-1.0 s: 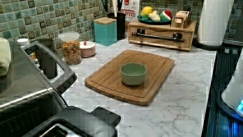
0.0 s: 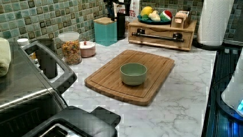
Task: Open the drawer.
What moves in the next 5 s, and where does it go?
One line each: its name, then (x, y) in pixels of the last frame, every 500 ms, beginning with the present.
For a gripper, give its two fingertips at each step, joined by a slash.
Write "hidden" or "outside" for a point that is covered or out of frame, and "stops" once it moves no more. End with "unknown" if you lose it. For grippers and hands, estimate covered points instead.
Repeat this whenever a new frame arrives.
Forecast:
black robot gripper: (113, 20)/(127, 16) (124, 22)/(134, 16) (137, 26)/(145, 19) (138, 28)/(146, 21) (142, 32)/(149, 24) (149, 36)/(155, 28) (147, 38)/(154, 30) (146, 40)/(153, 34) (148, 48)/(154, 39) (152, 52)/(157, 43) (153, 53)/(159, 44)

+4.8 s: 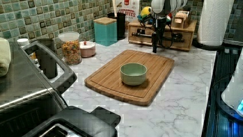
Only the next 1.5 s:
wooden drawer with black pipe handle: (162, 34) (161, 35) (158, 38) (153, 43)
black robot gripper: (155, 53)/(160, 44) (150, 53)/(158, 45) (145, 57)/(153, 50) (137, 64)/(147, 56)

